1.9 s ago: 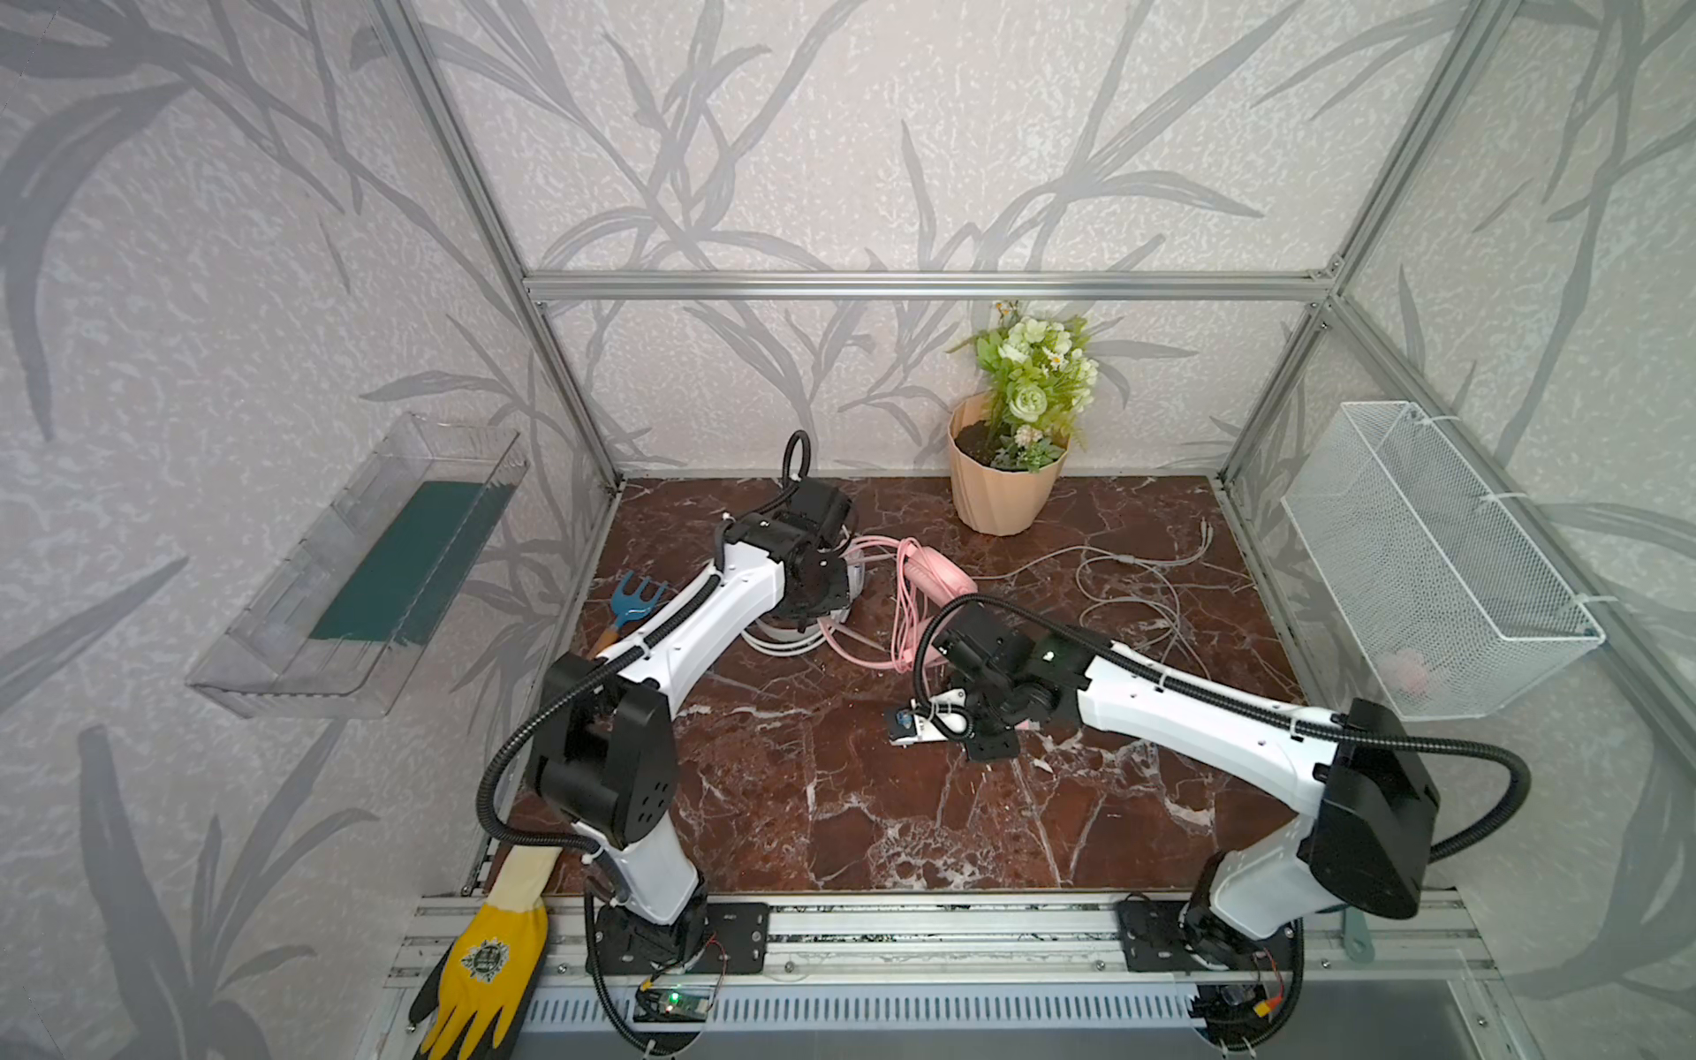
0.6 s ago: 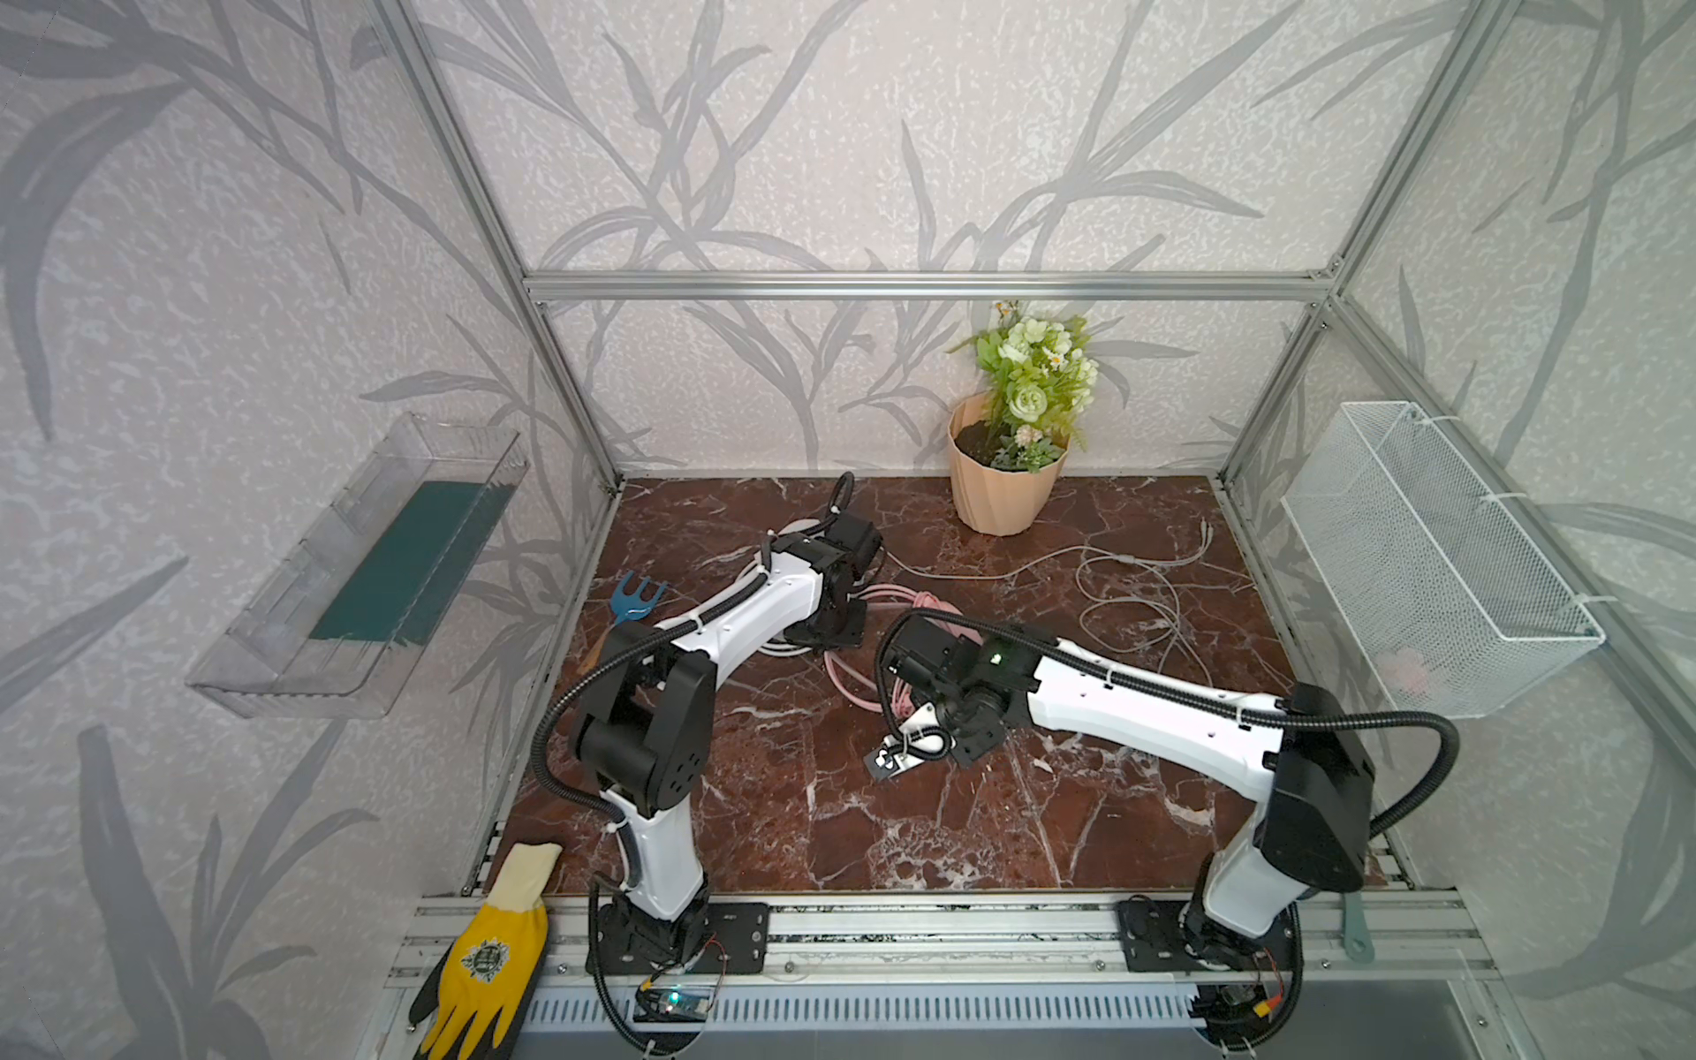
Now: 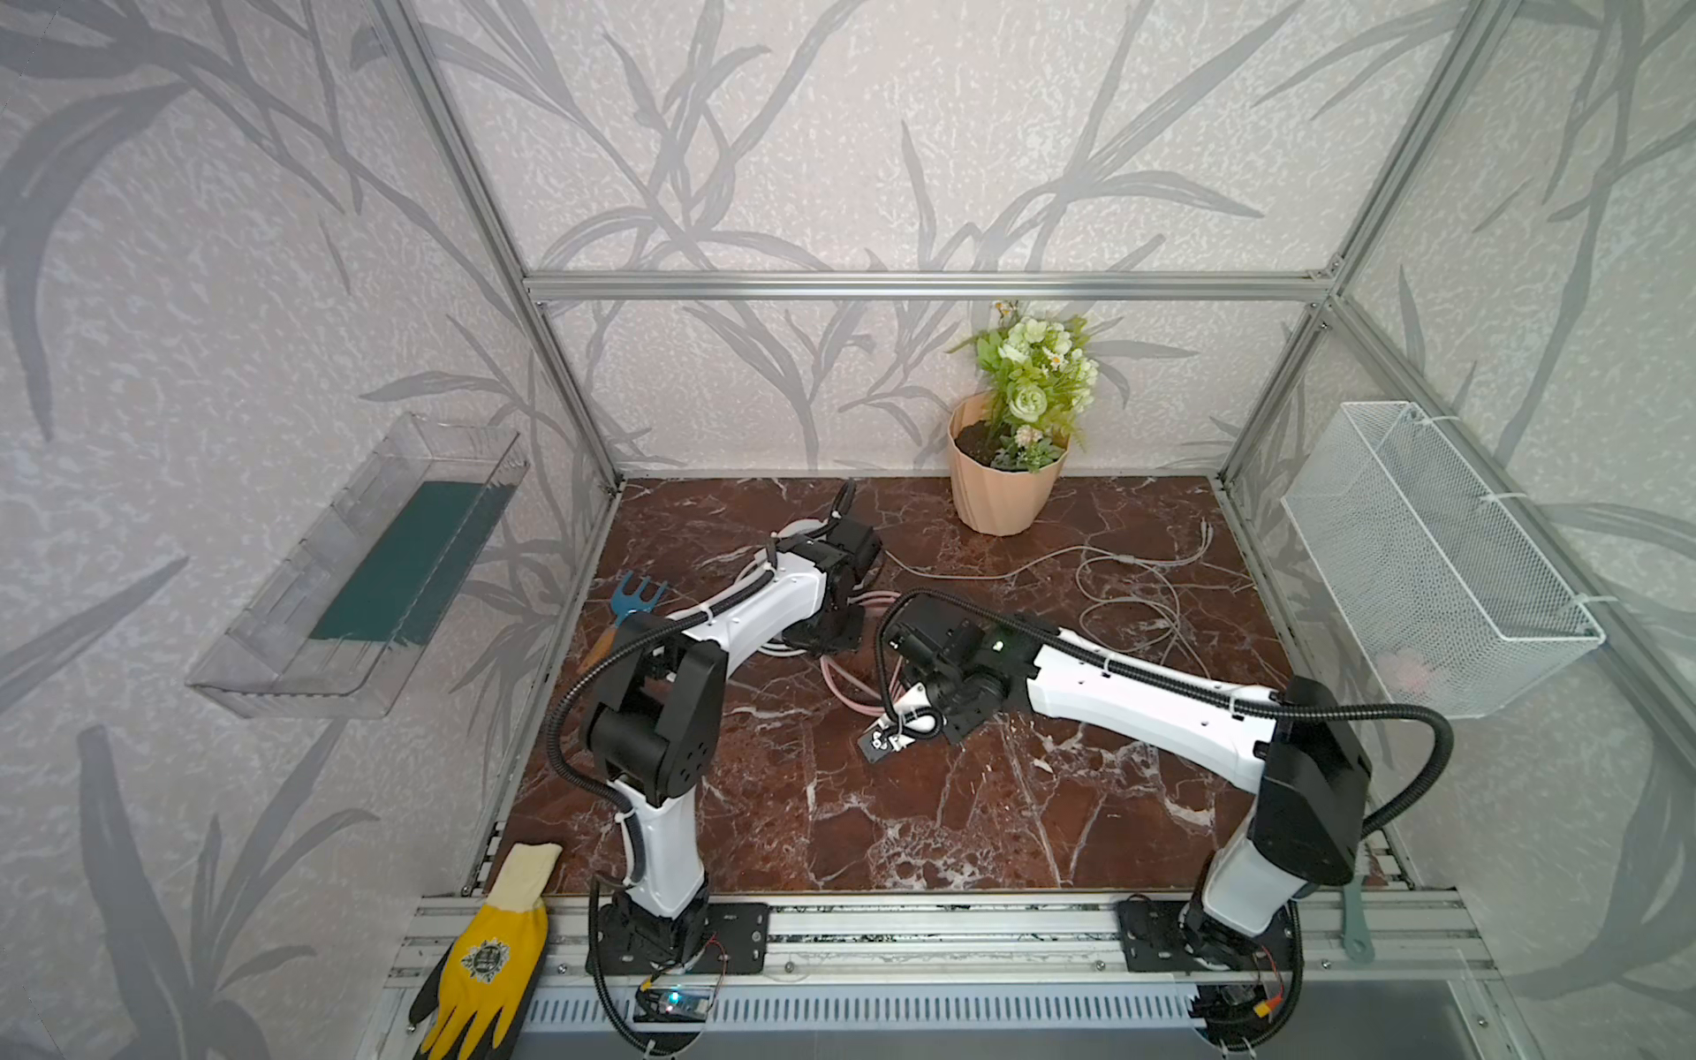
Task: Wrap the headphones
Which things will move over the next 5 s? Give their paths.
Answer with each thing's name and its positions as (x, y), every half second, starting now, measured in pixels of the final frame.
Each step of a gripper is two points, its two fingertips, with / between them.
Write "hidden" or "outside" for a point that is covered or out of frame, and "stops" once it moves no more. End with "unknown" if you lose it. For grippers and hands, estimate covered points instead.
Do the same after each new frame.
robot's left gripper: (828, 646)/(828, 646) (828, 649)/(828, 649) (827, 657)/(827, 657) (817, 677)/(818, 677) (808, 678)/(808, 678) stops
robot's right gripper: (921, 705)/(920, 704) (907, 701)/(897, 688) (924, 702)/(912, 669) (1003, 757)/(996, 717) (1010, 809)/(1003, 776) (1007, 818)/(1003, 798) (1006, 802)/(1001, 767) (1016, 808)/(1013, 770) (1015, 787)/(1015, 782) (1007, 779)/(1005, 775) (976, 738)/(974, 734)

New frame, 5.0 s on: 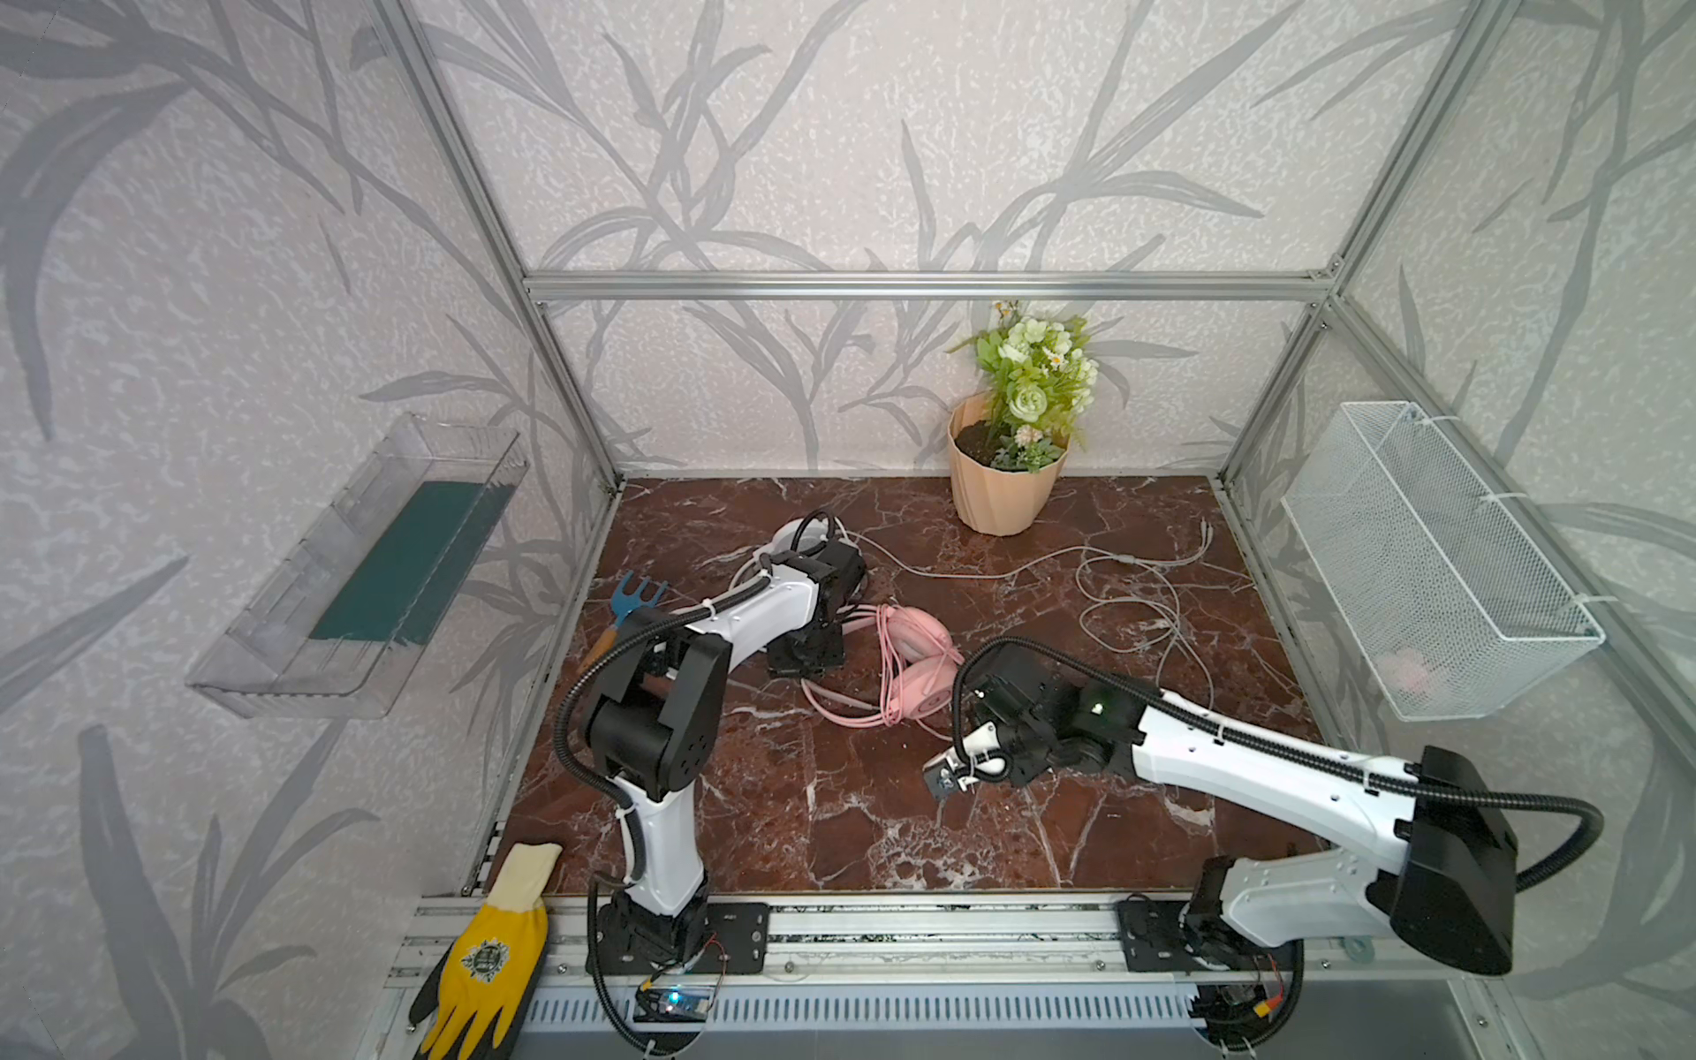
pink headphones: (885, 665) (885, 665) (885, 673) (879, 690) (873, 696) (866, 697) (862, 697) (859, 697) (855, 697) (848, 697) (823, 689)
robot's left gripper: (802, 675)/(803, 675) (807, 672)/(807, 672) (809, 674)/(809, 674) (802, 695)/(803, 695) (789, 698)/(790, 698) (787, 701)/(787, 701) (777, 703)/(777, 703) (776, 705)/(776, 705) (777, 707)/(778, 707) (769, 720)/(770, 720) (734, 707)/(747, 706)
robot's right gripper: (978, 739)/(976, 735) (915, 706)/(912, 702) (875, 706)/(872, 703) (864, 704)/(861, 701) (863, 703)/(848, 688) (864, 702)/(843, 677) (886, 692)/(861, 658) (899, 688)/(872, 650) (907, 660)/(886, 611) (930, 650)/(938, 592) (955, 651)/(977, 595)

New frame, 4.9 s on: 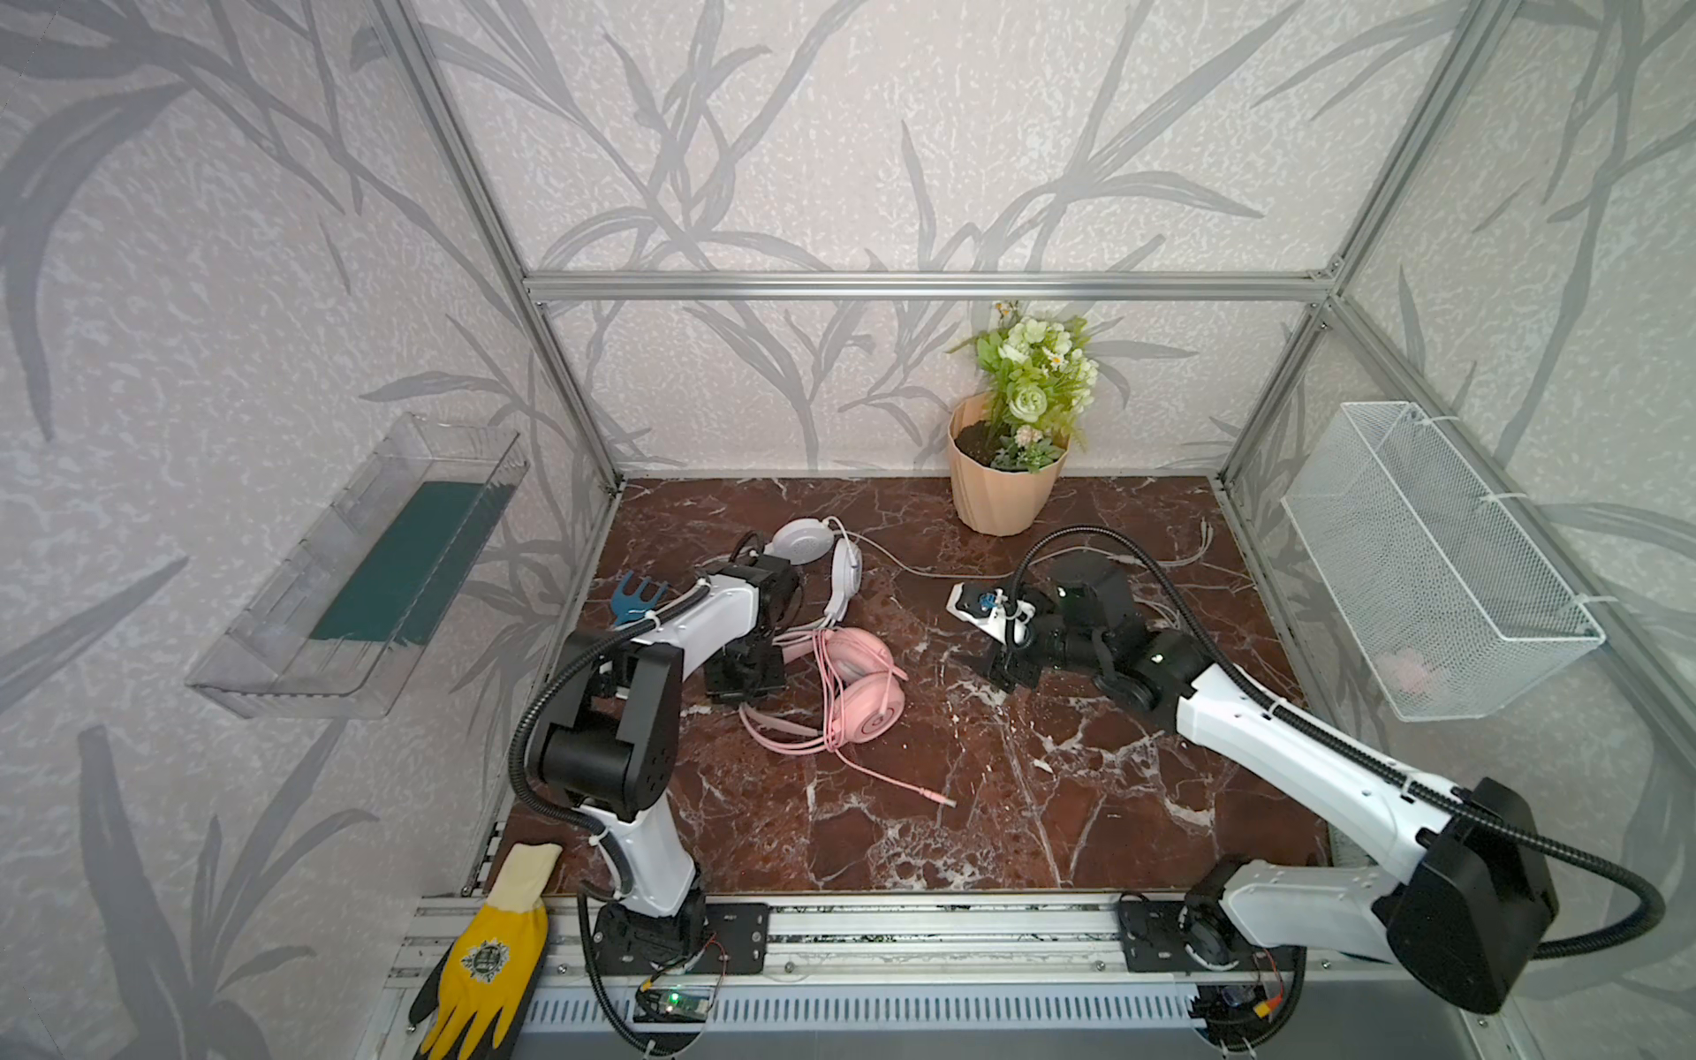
robot's left gripper: (740, 709)/(745, 709) (718, 695)/(755, 693) (705, 660)/(752, 650) (700, 678)/(746, 657) (688, 683)/(736, 657) (685, 683)/(733, 657) (690, 679)/(736, 654) (712, 674)/(740, 659) (711, 673)/(729, 665) stops
robot's right gripper: (954, 654)/(975, 599) (960, 643)/(987, 586) (944, 652)/(967, 611) (935, 775)/(937, 728) (933, 806)/(933, 777) (929, 798)/(929, 794) (898, 748)/(896, 744) (845, 725)/(842, 722) (789, 695)/(786, 692) (785, 695)/(779, 690) (788, 698)/(763, 679)

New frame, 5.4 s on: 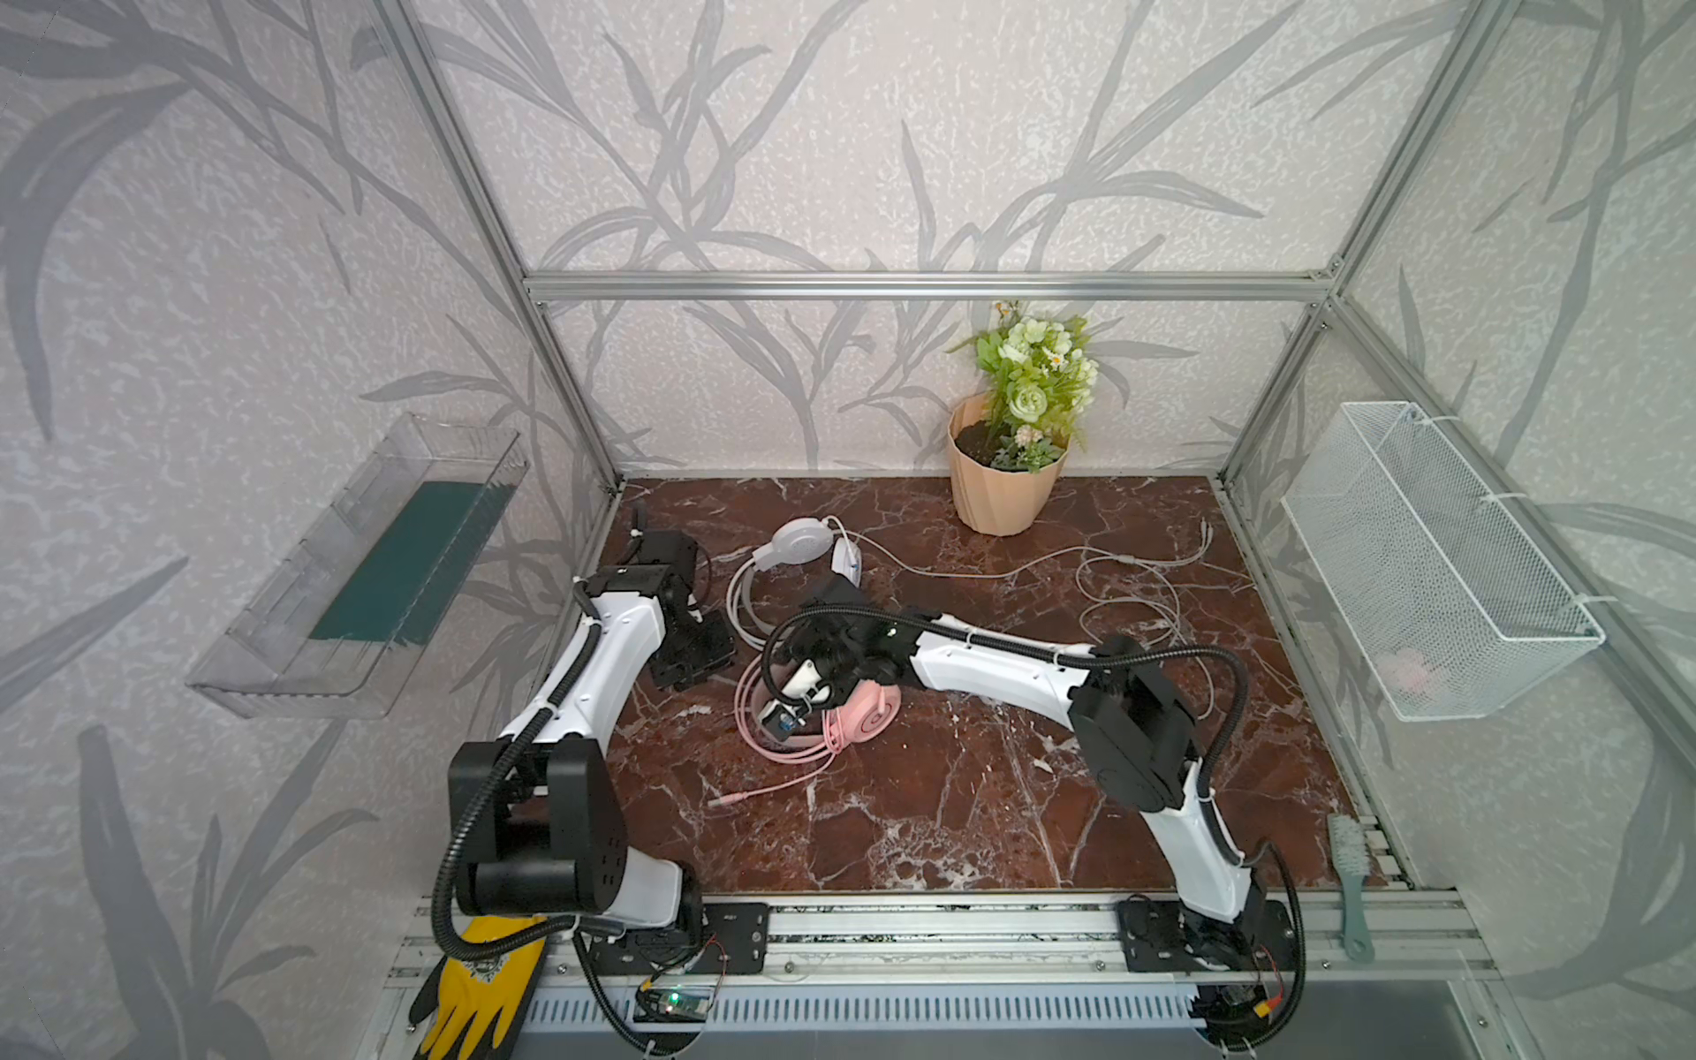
robot's left gripper: (711, 677)/(731, 667) (716, 675)/(740, 660) (770, 733)/(798, 730) (768, 786)/(796, 789) (769, 746)/(800, 746) (740, 702)/(773, 691) (737, 714)/(770, 708) (696, 715)/(728, 715) (696, 678)/(739, 671) (704, 599)/(755, 581) (722, 607)/(767, 588)
robot's right gripper: (797, 687)/(771, 659) (793, 652)/(776, 583) (912, 582)/(947, 511) (973, 591)/(1021, 524) (980, 592)/(1029, 528) (984, 591)/(1034, 528) (991, 591)/(1042, 530) (997, 592)/(1048, 532) stops

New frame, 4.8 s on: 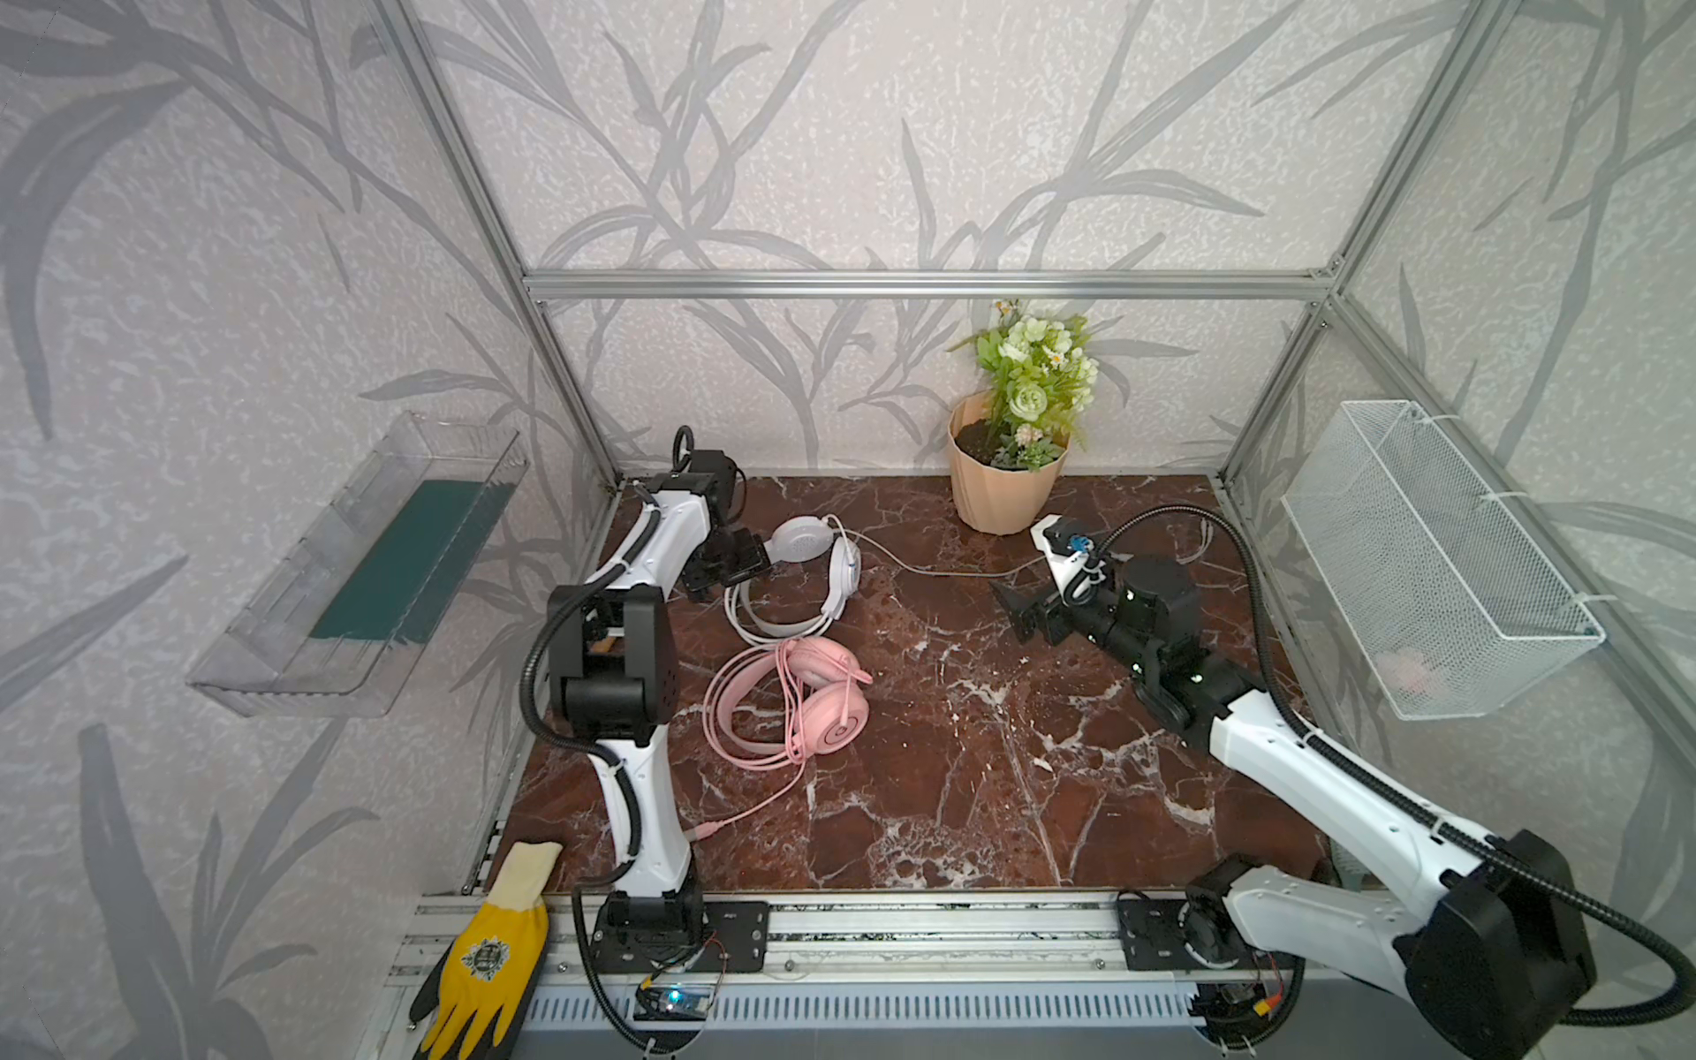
white headphones: (795, 580) (795, 580) (795, 580) (808, 553) (830, 521) (876, 519) (909, 540) (949, 602) (928, 599) stops
robot's left gripper: (717, 595)/(763, 576) (725, 615)/(768, 598) (734, 616)/(755, 608) (753, 588)/(754, 587) (772, 548)/(773, 548) (812, 527)/(813, 527) (832, 530)/(833, 530) (886, 585)/(886, 585) (867, 582)/(882, 589) (847, 582)/(880, 591) (853, 605)/(885, 607)
robot's right gripper: (993, 582)/(1048, 541) (1003, 579)/(1059, 540) (1018, 580)/(1076, 541) (1022, 586)/(1080, 549) (1038, 588)/(1090, 549) (1006, 586)/(1048, 542) (1002, 567)/(1043, 522) (1045, 567)/(1098, 525) (1057, 582)/(1111, 541) stops

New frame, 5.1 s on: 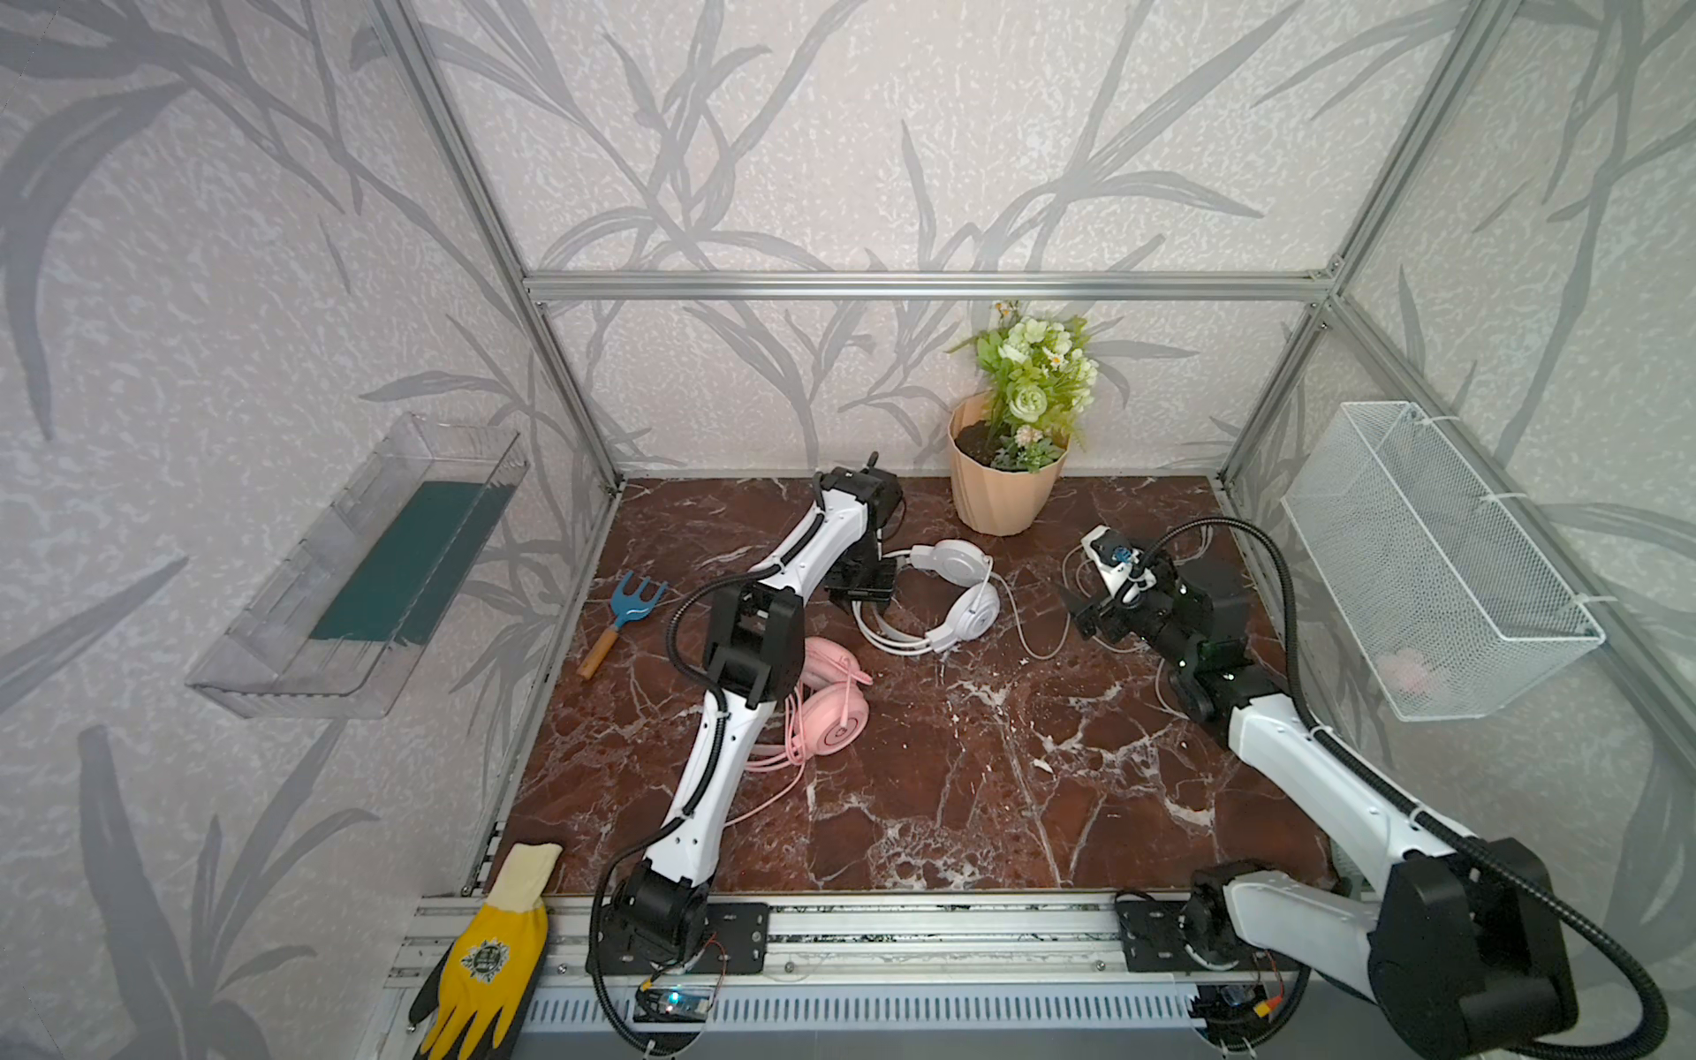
white headphones: (928, 599) (933, 609) (935, 576) (942, 521) (951, 494) (958, 473) (955, 449) (947, 443) (935, 476) (928, 520) (928, 551)
robot's left gripper: (855, 611)/(882, 612) (866, 619)/(868, 619) (869, 591)/(870, 591) (870, 528)/(870, 528) (882, 511)/(882, 511) (888, 497)/(888, 497) (886, 477)/(886, 477) (867, 464)/(867, 464) (856, 492)/(856, 492) (851, 506)/(851, 506) (859, 533)/(860, 533)
robot's right gripper: (1058, 582)/(1113, 541) (1057, 588)/(1111, 546) (1058, 589)/(1112, 548) (1087, 579)/(1142, 538) (1052, 599)/(1089, 555) (1032, 560)/(1048, 541) (1020, 565)/(1020, 564) (957, 632)/(957, 631) (937, 656)/(937, 655) (963, 642)/(962, 641) (987, 625)/(986, 624)

